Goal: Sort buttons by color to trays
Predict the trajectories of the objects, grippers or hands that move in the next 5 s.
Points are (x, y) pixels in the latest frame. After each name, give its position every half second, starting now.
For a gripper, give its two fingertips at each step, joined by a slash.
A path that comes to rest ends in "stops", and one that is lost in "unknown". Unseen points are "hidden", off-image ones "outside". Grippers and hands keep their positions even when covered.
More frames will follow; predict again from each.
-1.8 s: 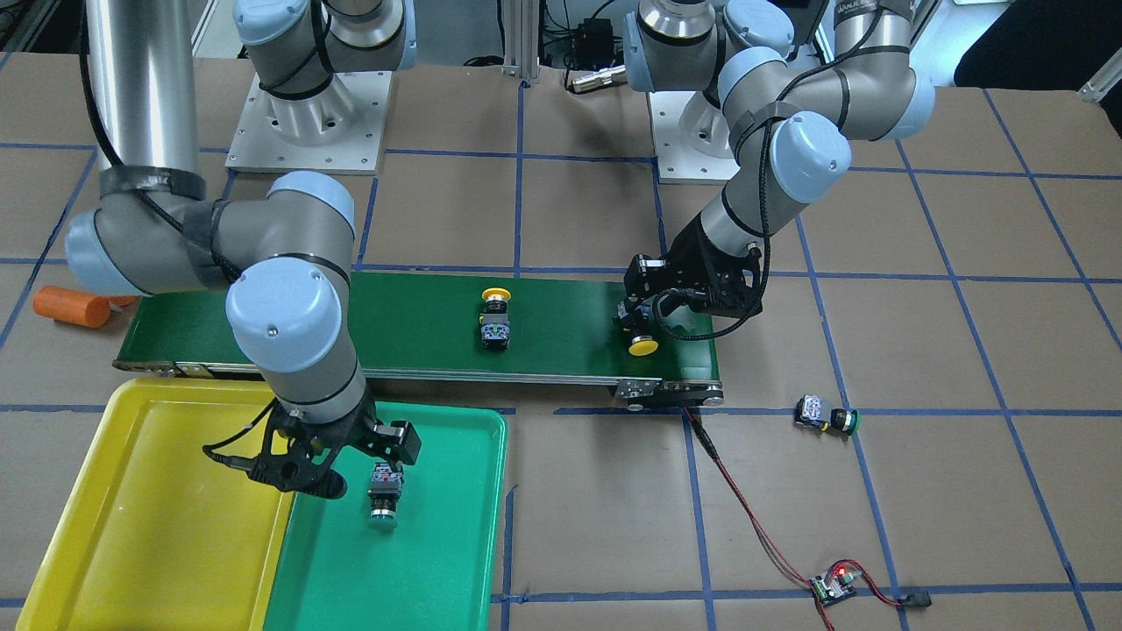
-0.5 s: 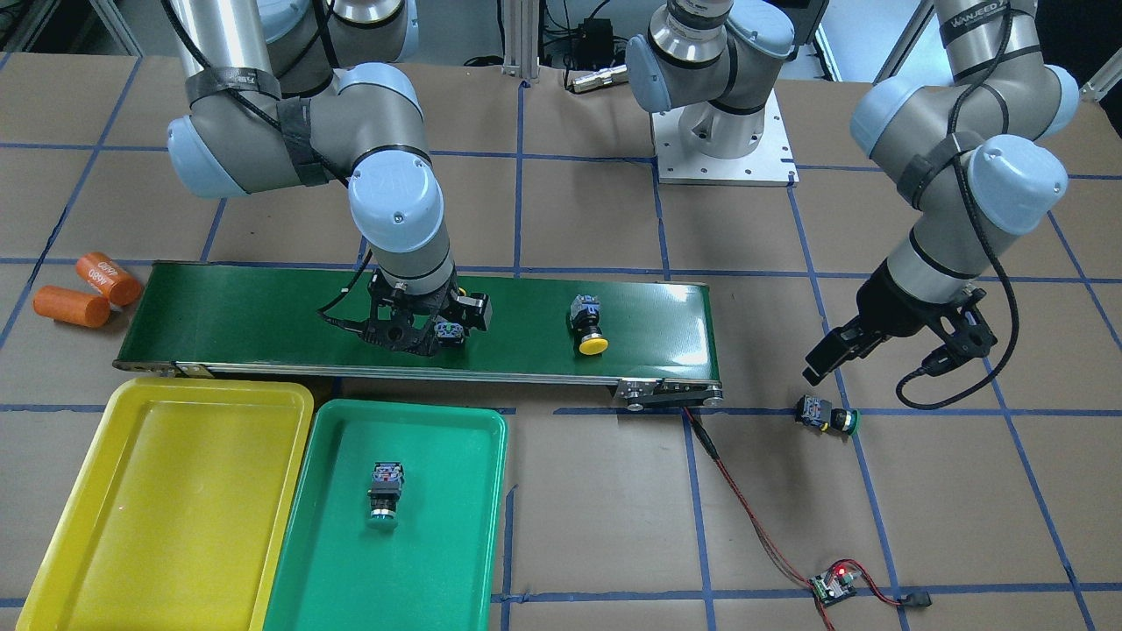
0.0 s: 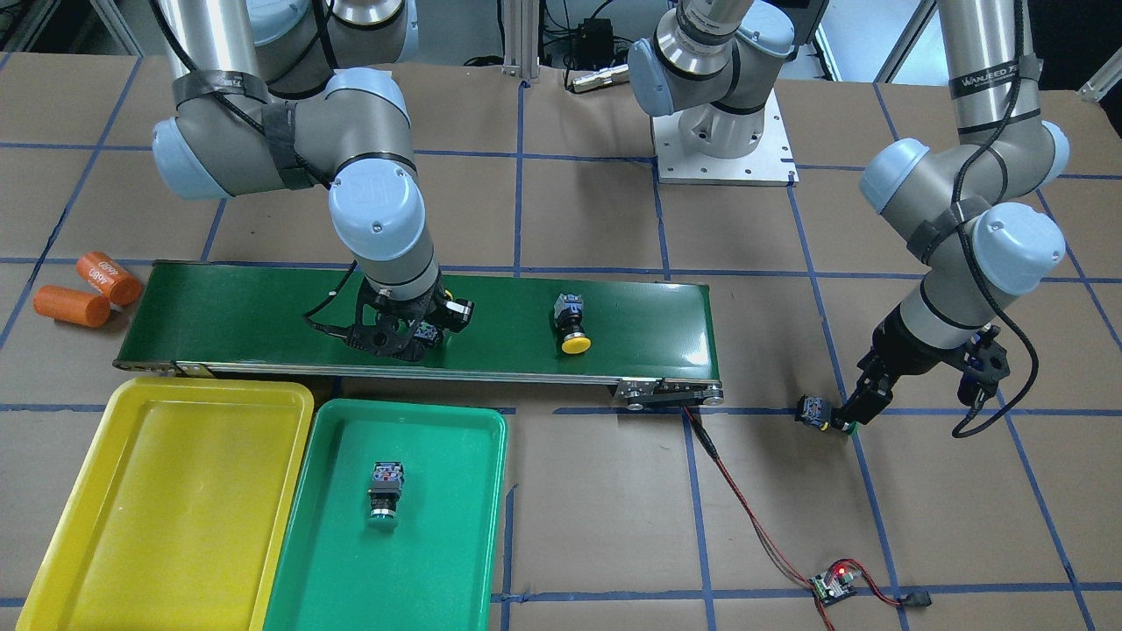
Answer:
yellow push button: (426, 323) (375, 345) (279, 394) (178, 446) (157, 467) (165, 473) stops
yellow push button: (570, 324) (557, 324) (542, 324) (527, 323) (512, 323) (498, 322) (484, 321) (470, 321) (455, 321) (441, 321) (426, 321)
green push button: (826, 417) (826, 417) (828, 413) (830, 408) (825, 389) (793, 360) (717, 322) (697, 321) (680, 325) (664, 330) (647, 334)
robot's left gripper: (858, 370)/(838, 415) (836, 381)/(825, 429) (826, 385)/(813, 433) (817, 402)/(809, 426) (828, 385)/(815, 403) (795, 365)/(768, 370) (727, 328)/(698, 326) (706, 321)/(677, 320) (685, 327)/(657, 326) (675, 340)/(630, 337) (702, 333)/(633, 326)
robot's right gripper: (442, 328)/(414, 321) (394, 355)/(365, 346) (232, 405)/(200, 398) (168, 465)/(137, 459) (170, 474)/(121, 465) (171, 445)/(96, 432) (191, 366)/(114, 353) (241, 319)/(167, 306) (296, 301)/(227, 290) (370, 298)/(304, 284) (418, 320)/(355, 304)

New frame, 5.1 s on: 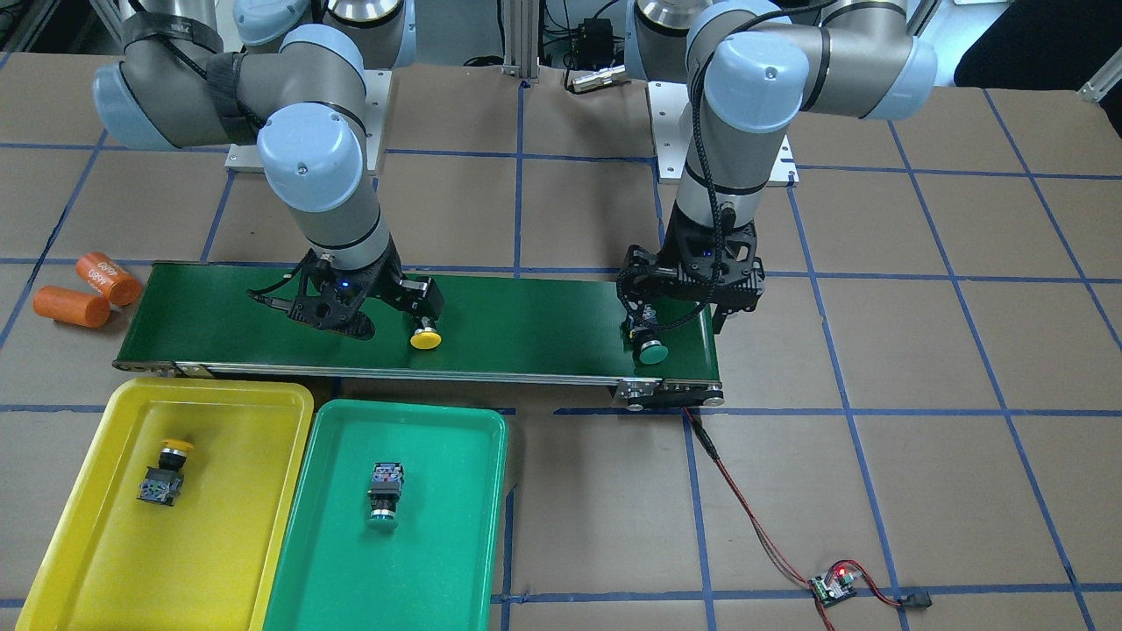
yellow push button: (424, 321) (409, 323) (394, 325) (334, 348) (233, 388) (184, 466) (184, 488) (196, 496) (203, 501) stops
green push button: (645, 335) (632, 334) (618, 333) (602, 333) (584, 333) (568, 332) (553, 331) (538, 330) (523, 329) (508, 329) (493, 328)
robot's left gripper: (708, 329)/(637, 321) (782, 276)/(710, 275) (827, 226)/(751, 233) (831, 225)/(748, 231) (842, 194)/(755, 199) (888, 223)/(807, 232) (858, 231)/(772, 235) (833, 246)/(743, 248) stops
robot's right gripper: (421, 320)/(358, 304) (438, 322)/(377, 308) (419, 325)/(385, 317) (390, 333)/(367, 327) (265, 388)/(239, 383) (214, 461)/(188, 458) (213, 488)/(183, 484) (219, 473)/(145, 462) (258, 355)/(178, 346) (301, 289)/(225, 280) (314, 276)/(242, 264)

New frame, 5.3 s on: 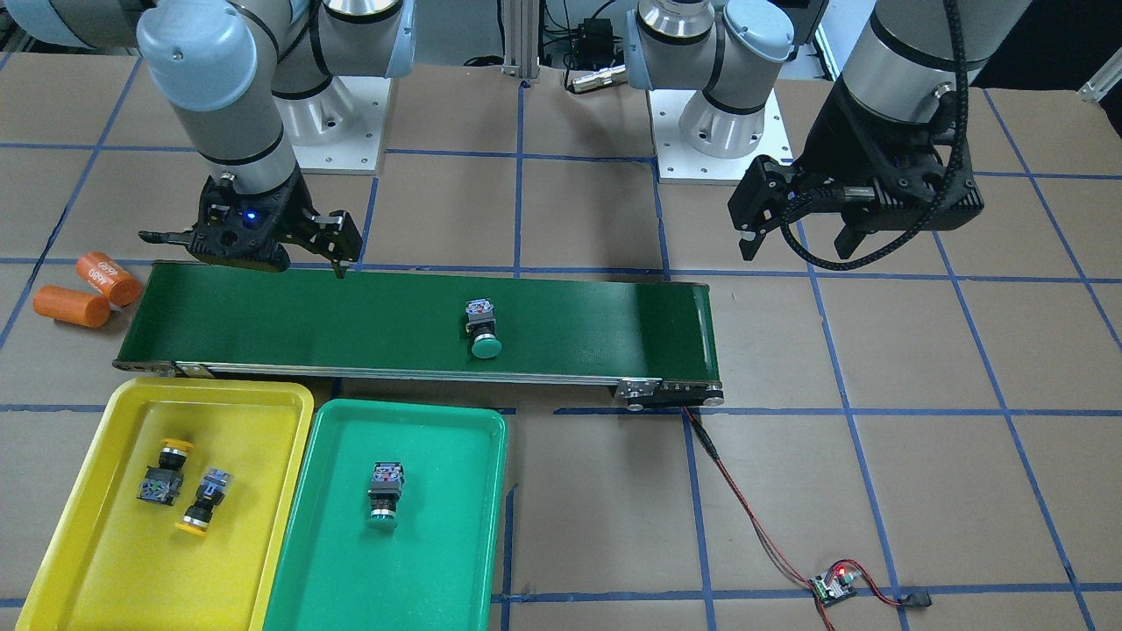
green push button: (482, 328) (468, 328) (454, 328) (430, 340) (398, 364) (368, 389) (361, 436) (355, 482) (349, 526) stops
robot's right gripper: (339, 272)/(268, 263) (405, 277)/(337, 272) (458, 314)/(394, 308) (459, 330)/(404, 323) (437, 337)/(410, 333) (383, 399)/(354, 394) (344, 483)/(314, 477) (356, 519)/(307, 510) (352, 467)/(281, 453) (338, 332)/(261, 319) (340, 232)/(261, 224)

